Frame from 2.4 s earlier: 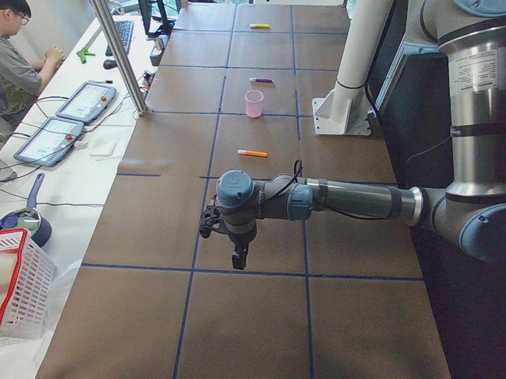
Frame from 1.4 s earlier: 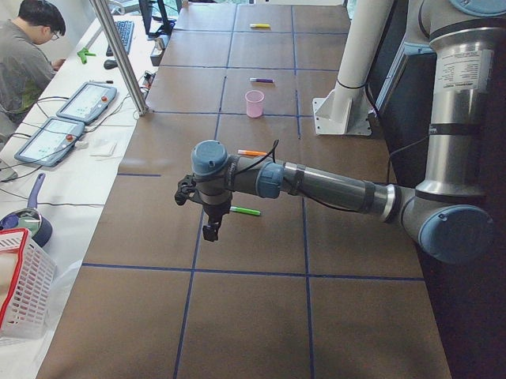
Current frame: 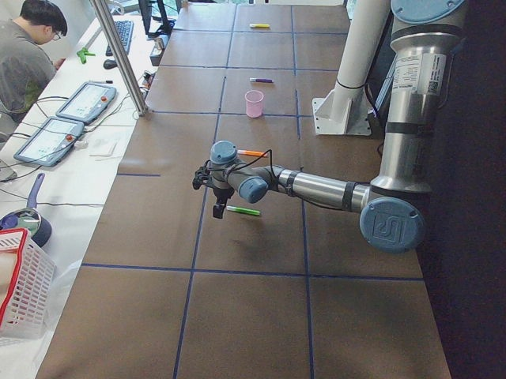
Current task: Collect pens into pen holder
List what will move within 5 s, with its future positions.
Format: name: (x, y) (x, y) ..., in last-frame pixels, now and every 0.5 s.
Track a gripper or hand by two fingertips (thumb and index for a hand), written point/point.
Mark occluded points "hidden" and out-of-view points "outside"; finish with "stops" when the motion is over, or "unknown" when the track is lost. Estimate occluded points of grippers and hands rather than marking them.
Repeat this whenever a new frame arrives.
green marker pen: (244, 211) (244, 211) (244, 211) (244, 211) (243, 210) (240, 206) (234, 173) (228, 135) (235, 112) (246, 92) (249, 87)
robot's left gripper: (221, 217)/(229, 199) (229, 216)/(236, 198) (232, 216)/(237, 200) (234, 216)/(239, 204) (236, 213)/(238, 207) (232, 207)/(233, 203) (225, 182)/(227, 179) (219, 136)/(220, 133) (223, 97)/(225, 94) (240, 87)/(242, 84) (243, 84)/(245, 81)

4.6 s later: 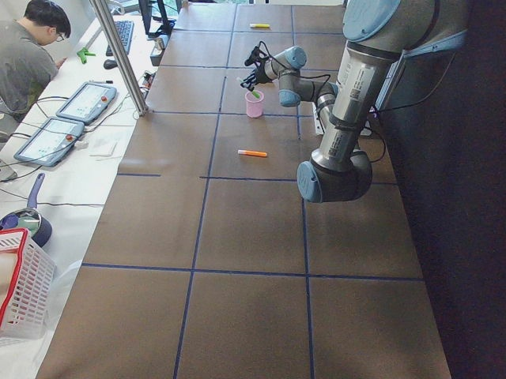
green marker pen: (248, 88) (249, 87) (251, 91) (254, 104) (254, 104) (254, 104) hidden hidden hidden hidden hidden
robot's left gripper: (242, 86)/(244, 83) (243, 84)/(244, 81) (244, 85)/(245, 82) (245, 87)/(250, 73) (249, 85)/(255, 71) (254, 106)/(259, 93) (250, 117)/(252, 103) stops
robot's right gripper: (267, 4)/outside (267, 4)/outside (267, 4)/outside (266, 4)/outside (265, 3)/outside (263, 3)/outside (264, 4)/outside (258, 14)/(258, 7) (256, 23)/(255, 16) (255, 26)/(255, 20) (256, 28)/(256, 23)

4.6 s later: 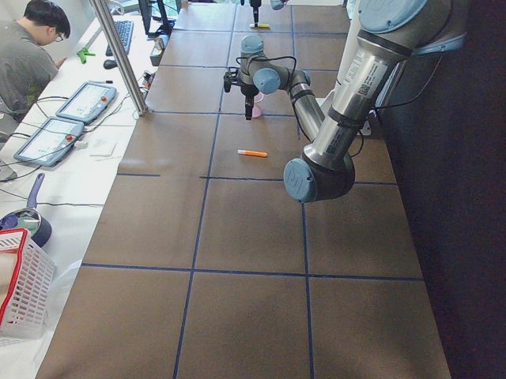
yellow marker pen: (260, 26) (260, 26) (260, 26) (260, 26) (259, 27) (258, 27) (257, 25) (249, 21) (240, 15) (236, 28) (234, 46)
person's hand: (62, 61)/(66, 58) (62, 61)/(66, 58) (62, 61)/(66, 58) (62, 61)/(66, 58) (62, 61)/(66, 58) (62, 61)/(66, 58) (62, 61)/(66, 58) (63, 59)/(67, 56) (64, 58)/(69, 54) (54, 51)/(58, 47) (42, 43)/(44, 38)
robot's right gripper: (255, 27)/(255, 21) (256, 28)/(256, 23) (257, 29)/(257, 24) (258, 29)/(258, 25) (255, 28)/(255, 26) (253, 27)/(253, 26) (252, 27)/(252, 26) (246, 23)/(246, 22) (235, 15)/(234, 14) (226, 19)/(225, 18) (223, 38)/(221, 37)

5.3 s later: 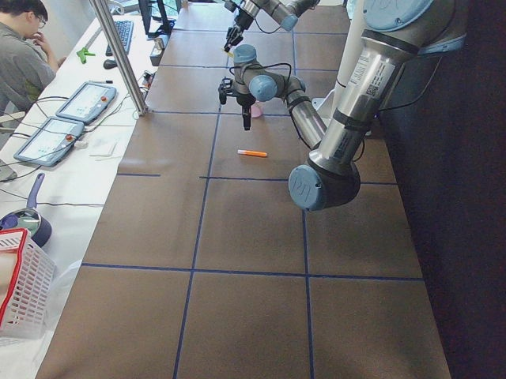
yellow marker pen: (233, 57) hidden hidden hidden hidden hidden hidden hidden hidden (255, 99) (255, 99)
robot's left gripper: (247, 130)/(247, 115) (247, 132)/(247, 117) (247, 133)/(247, 118) (247, 133)/(247, 118) (247, 132)/(247, 117) (247, 132)/(246, 117) (248, 138)/(248, 124) (242, 149)/(244, 136) (242, 155)/(245, 143) (244, 157)/(246, 146) (244, 158)/(246, 150)
robot's right gripper: (226, 52)/(225, 51) (237, 75)/(236, 73) (244, 84)/(243, 83) (249, 88)/(248, 86) (250, 89)/(245, 80) (244, 83)/(241, 74) (241, 68)/(240, 59) (244, 60)/(243, 52) stops

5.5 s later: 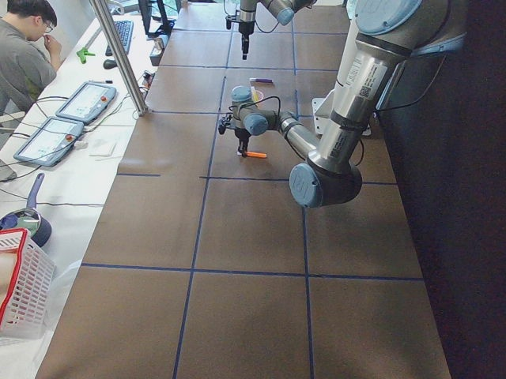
orange marker pen: (252, 154) (251, 148) (251, 125) (250, 102) (255, 92) (254, 86) (250, 83) (248, 87) (248, 91) (252, 95) (255, 99)
person's hand: (43, 40)/(45, 35) (43, 40)/(45, 35) (43, 40)/(44, 34) (42, 40)/(44, 34) (42, 39)/(44, 34) (43, 39)/(44, 34) (43, 39)/(44, 34) (42, 39)/(44, 34) (50, 43)/(53, 38) (67, 50)/(72, 45) (83, 57)/(91, 53)
robot's left gripper: (245, 157)/(246, 154) (245, 150)/(246, 148) (239, 123)/(240, 120) (242, 100)/(244, 98) (250, 90)/(251, 88) (247, 83)/(248, 81) (243, 80)/(244, 78) (241, 83)/(242, 81) (240, 89)/(243, 85) (239, 89)/(246, 78) (237, 93)/(244, 80)

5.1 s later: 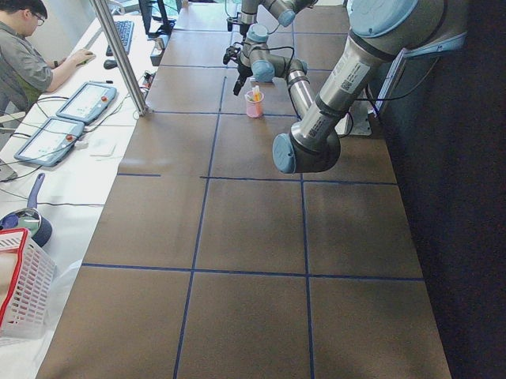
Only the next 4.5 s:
robot's left gripper: (236, 96)/(243, 83) (238, 110)/(243, 96) (237, 114)/(241, 100) (237, 112)/(241, 97) (237, 111)/(241, 97) (237, 111)/(241, 97) (237, 111)/(241, 97) (237, 111)/(241, 97) (237, 112)/(241, 97) (238, 115)/(242, 101)
robot's right gripper: (245, 61)/(244, 52) (249, 69)/(250, 60) (253, 77)/(255, 67) (255, 79)/(256, 70) (257, 83)/(258, 75) (258, 82)/(258, 77) (258, 82)/(259, 78) (259, 81)/(259, 79) (254, 76)/(255, 74) (243, 59)/(243, 57)

